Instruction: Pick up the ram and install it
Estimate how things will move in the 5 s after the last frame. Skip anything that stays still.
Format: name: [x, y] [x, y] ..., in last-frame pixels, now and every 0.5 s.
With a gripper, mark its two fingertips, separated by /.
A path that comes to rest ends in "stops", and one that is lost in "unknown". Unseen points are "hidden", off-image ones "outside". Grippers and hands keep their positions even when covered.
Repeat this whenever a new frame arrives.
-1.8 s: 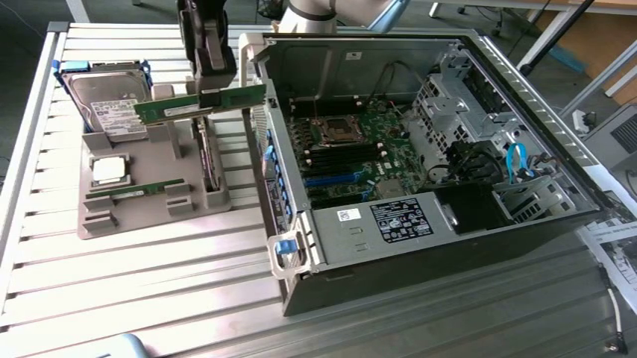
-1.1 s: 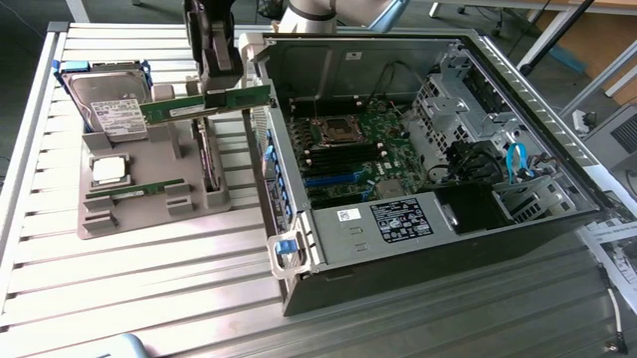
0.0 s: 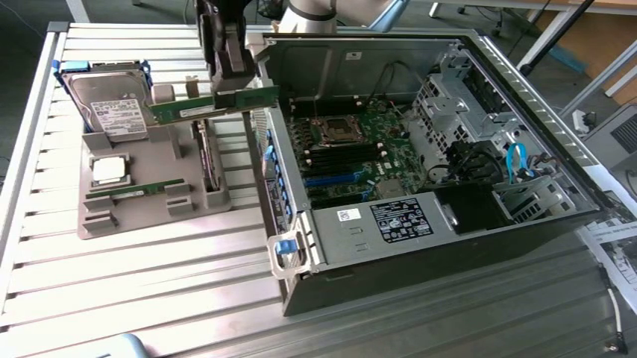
green RAM stick: [216, 105] [220, 105] [223, 105] [227, 105] [232, 106] [236, 106] [240, 106] [244, 106] [248, 106] [252, 107] [255, 107]
gripper: [194, 144]/[194, 146] [198, 144]/[197, 147] [201, 145]/[201, 147] [204, 146]/[203, 148] [207, 146]/[207, 149] [212, 147]/[211, 149] [215, 147]/[215, 150] [219, 148]/[219, 151] [222, 149]/[222, 151] [226, 149]/[226, 152] [229, 150]/[229, 152]

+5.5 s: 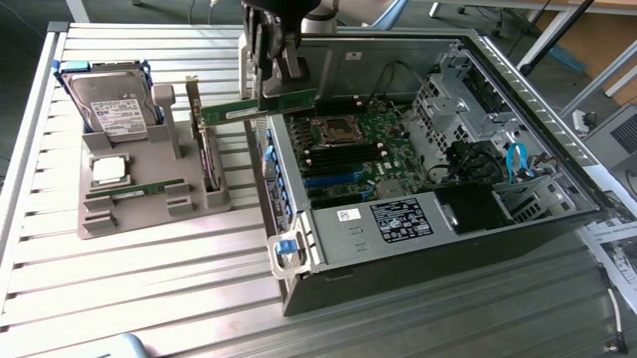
green RAM stick: [259, 107] [264, 107] [269, 107] [274, 108] [279, 108] [283, 108] [288, 108] [292, 108] [295, 108] [299, 108] [304, 108]
gripper: [233, 150]/[233, 153] [238, 151]/[238, 154] [242, 152]/[242, 154] [247, 152]/[247, 155] [251, 153]/[251, 155] [255, 153]/[255, 156] [259, 154]/[259, 156] [263, 154]/[263, 157] [267, 155]/[267, 157] [271, 155]/[271, 158] [274, 156]/[275, 158]

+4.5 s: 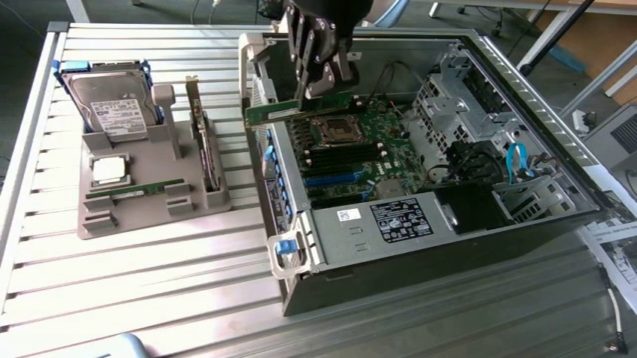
green RAM stick: [299, 108] [304, 108] [309, 108] [313, 108] [317, 108] [320, 109] [324, 109] [328, 109] [332, 109] [336, 109] [340, 109]
gripper: [271, 155]/[271, 158] [274, 156]/[275, 158] [279, 157]/[280, 159] [284, 157]/[284, 160] [287, 158]/[288, 160] [291, 158]/[291, 160] [295, 158]/[295, 161] [298, 159]/[298, 161] [302, 159]/[303, 162] [306, 160]/[306, 162] [310, 160]/[310, 163]

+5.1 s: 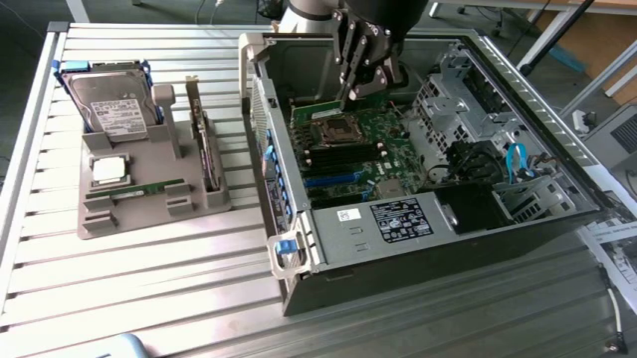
green RAM stick: [340, 109] [344, 109] [347, 109] [350, 109] [354, 109] [357, 109] [360, 109] [364, 109] [367, 109] [370, 109] [375, 109]
gripper: [311, 161]/[311, 163] [315, 161]/[315, 163] [319, 161]/[319, 164] [323, 162]/[323, 164] [326, 162]/[326, 165] [329, 163]/[330, 165] [333, 163]/[333, 166] [337, 164]/[337, 166] [341, 164]/[342, 167] [345, 165]/[346, 167] [349, 165]/[349, 168]

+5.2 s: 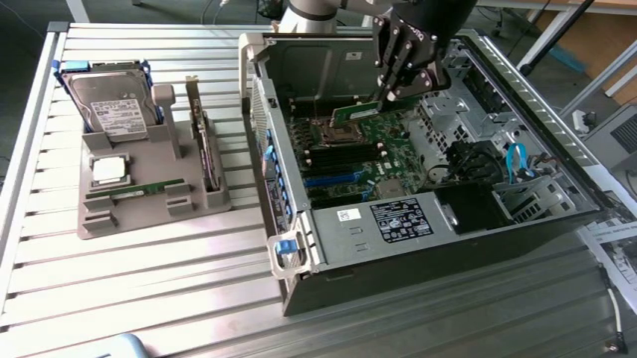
green RAM stick: [376, 109] [379, 109] [382, 109] [386, 109] [390, 109] [394, 109] [397, 109] [401, 109] [404, 109] [407, 109] [409, 110]
gripper: [350, 165]/[351, 168] [354, 166]/[355, 168] [358, 166]/[358, 169] [362, 167]/[363, 169] [367, 167]/[368, 170] [370, 168]/[371, 170] [375, 168]/[375, 171] [378, 169]/[379, 171] [382, 169]/[383, 172] [385, 170]/[386, 172] [389, 170]/[390, 172]

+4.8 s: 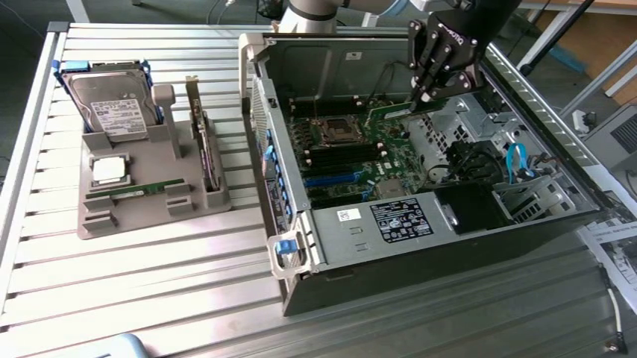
green RAM stick: [408, 109] [411, 110] [415, 110] [418, 110] [421, 110] [423, 110] [423, 109] [422, 106] [421, 103] [420, 101] [418, 98]
gripper: [388, 170]/[389, 172] [391, 170]/[392, 173] [396, 171]/[396, 173] [399, 171]/[400, 173] [404, 172]/[405, 174] [408, 172]/[409, 174] [408, 171]/[409, 173] [407, 168]/[408, 171] [406, 165]/[407, 167] stops

